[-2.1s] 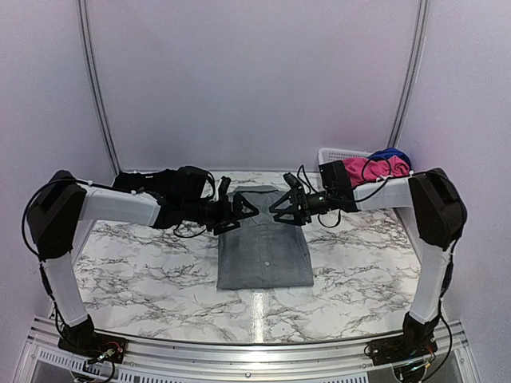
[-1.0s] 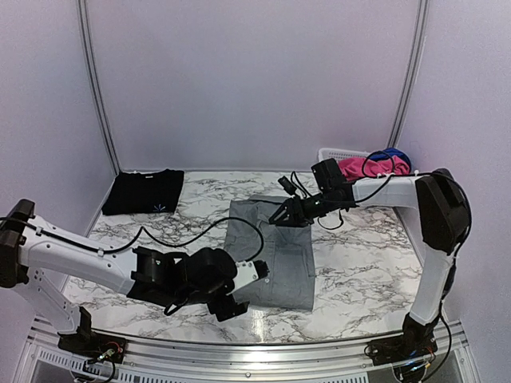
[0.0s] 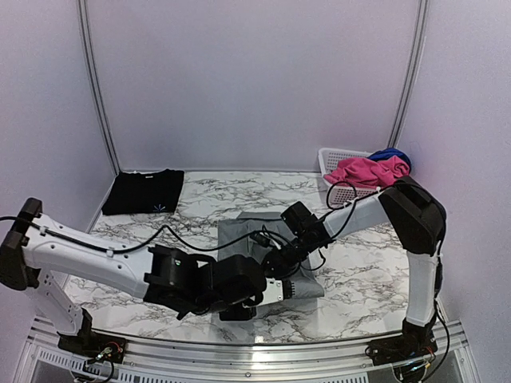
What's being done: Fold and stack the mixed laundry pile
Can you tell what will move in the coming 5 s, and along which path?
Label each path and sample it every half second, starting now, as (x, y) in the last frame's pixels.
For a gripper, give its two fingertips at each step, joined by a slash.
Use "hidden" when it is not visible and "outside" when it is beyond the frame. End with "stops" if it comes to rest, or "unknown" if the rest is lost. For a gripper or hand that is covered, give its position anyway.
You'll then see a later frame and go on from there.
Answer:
grey button-up shirt: (267, 259) (262, 285) (259, 299) (260, 293) (261, 287) (260, 283) (260, 282) (260, 282) (260, 282) (260, 282) (258, 272)
robot's left gripper: (257, 293)/(257, 293) (247, 286)/(247, 286) (248, 297)/(248, 297) (250, 272)/(250, 272) (247, 254)/(247, 254) (252, 248)/(252, 248) (251, 248)/(252, 254) (210, 212)/(234, 229) (206, 244)/(223, 243) (222, 247)/(223, 247) (219, 238)/(219, 238)
robot's right gripper: (256, 279)/(258, 278) (252, 310)/(254, 308) (242, 267)/(246, 265) (253, 250)/(258, 249) (254, 262)/(256, 262) (255, 259)/(258, 260) (282, 205)/(289, 208) (297, 238)/(307, 240) (295, 247)/(302, 250) (297, 250)/(297, 250) (297, 241)/(297, 241)

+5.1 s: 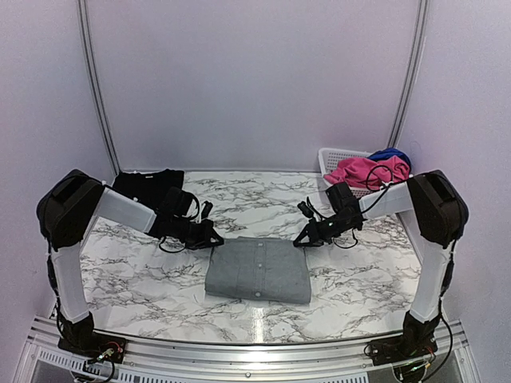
grey button-up shirt: (258, 270) (266, 260) (266, 260) (266, 260) (266, 260) (266, 256) (267, 255) (267, 256) (267, 257) (267, 259) (267, 261)
robot's left gripper: (221, 242)/(221, 242) (196, 201)/(219, 198) (223, 230)/(242, 226) (251, 280)/(269, 274) (237, 270)/(252, 260) (247, 235)/(262, 224) (226, 221)/(248, 218) (285, 245)/(294, 263) (303, 275)/(305, 290) (305, 282)/(305, 282) (311, 272)/(311, 272)
robot's right gripper: (296, 244)/(297, 244) (299, 200)/(318, 200) (283, 207)/(296, 213) (266, 265)/(276, 275) (278, 252)/(285, 263) (272, 228)/(278, 241) (276, 202)/(281, 213) (319, 221)/(327, 236) (324, 236)/(334, 252) (320, 260)/(331, 278) (302, 254)/(308, 273)

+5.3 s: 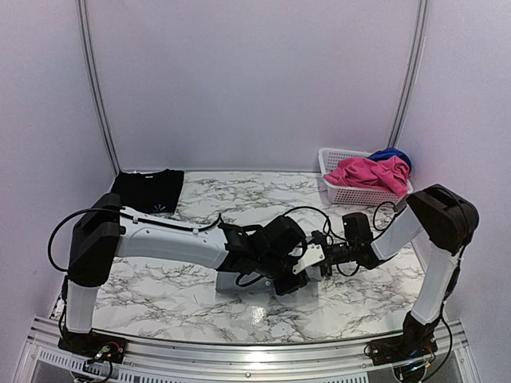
grey button-up shirt: (267, 263) (305, 253) (346, 243) (354, 243) (291, 253) (260, 259) (260, 259) (257, 256) stops
robot's left gripper: (307, 281)/(307, 281) (271, 247)/(290, 274) (222, 234)/(249, 253) (200, 235)/(229, 248) (167, 246)/(196, 245) (224, 247)/(249, 250) (288, 266)/(306, 286) (270, 270)/(271, 271) (253, 256)/(276, 271) (198, 252)/(226, 251) (172, 254)/(196, 246)
robot's right gripper: (292, 255)/(296, 266) (294, 242)/(294, 242) (359, 235)/(359, 235) (350, 229)/(351, 229) (232, 264)/(250, 255) (292, 183)/(310, 191) (322, 210)/(338, 222) (322, 226)/(337, 237) (320, 235)/(334, 246) (306, 252)/(314, 256) (296, 275)/(296, 275)

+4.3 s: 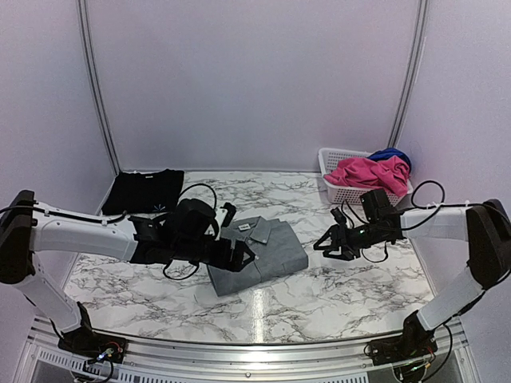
grey button-up shirt: (255, 255) (255, 257) (255, 260) (255, 260) (254, 258) (254, 257) (254, 256) (252, 254) (246, 255) (235, 233) (220, 209)
robot's left gripper: (226, 250)/(253, 256) (173, 253)/(197, 245) (173, 261)/(197, 251) (178, 266)/(201, 253) (172, 263)/(193, 248) (167, 271)/(187, 252) (163, 274)/(182, 253) (180, 269)/(195, 246) (198, 264)/(208, 241) (211, 237)/(211, 237) (195, 190)/(195, 190)
robot's right gripper: (314, 247)/(323, 254) (294, 274)/(294, 274) (298, 257)/(309, 258) (277, 261)/(285, 260) (246, 248)/(255, 238) (215, 301)/(221, 289) (213, 296)/(215, 292) (209, 273)/(210, 272) (194, 256)/(194, 256) (202, 258)/(210, 250) (250, 243)/(270, 230)

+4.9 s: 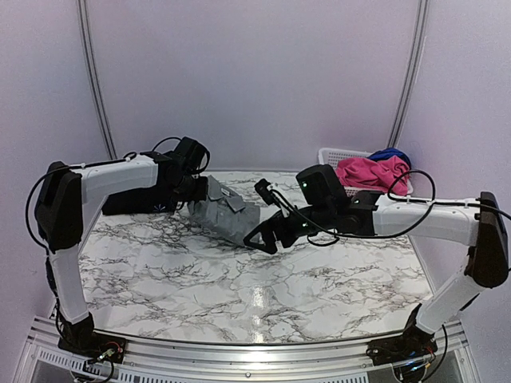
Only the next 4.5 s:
grey button-up shirt: (224, 212) (190, 186) (177, 173) (164, 178) (153, 183) (147, 186) stops
robot's left gripper: (198, 195)/(198, 195) (173, 161)/(173, 161) (169, 150)/(169, 150) (151, 147)/(151, 147) (129, 168)/(129, 168) (117, 182)/(123, 183) (89, 153)/(114, 151) (115, 186)/(138, 178) (98, 193)/(120, 183) (162, 196)/(191, 192)
robot's right gripper: (245, 241)/(264, 227) (258, 245)/(278, 234) (257, 245)/(277, 234) (250, 243)/(271, 233) (255, 239)/(275, 230) (260, 239)/(281, 230) (293, 204)/(314, 201) (313, 201)/(333, 199) (329, 206)/(349, 207) (331, 210)/(350, 215)

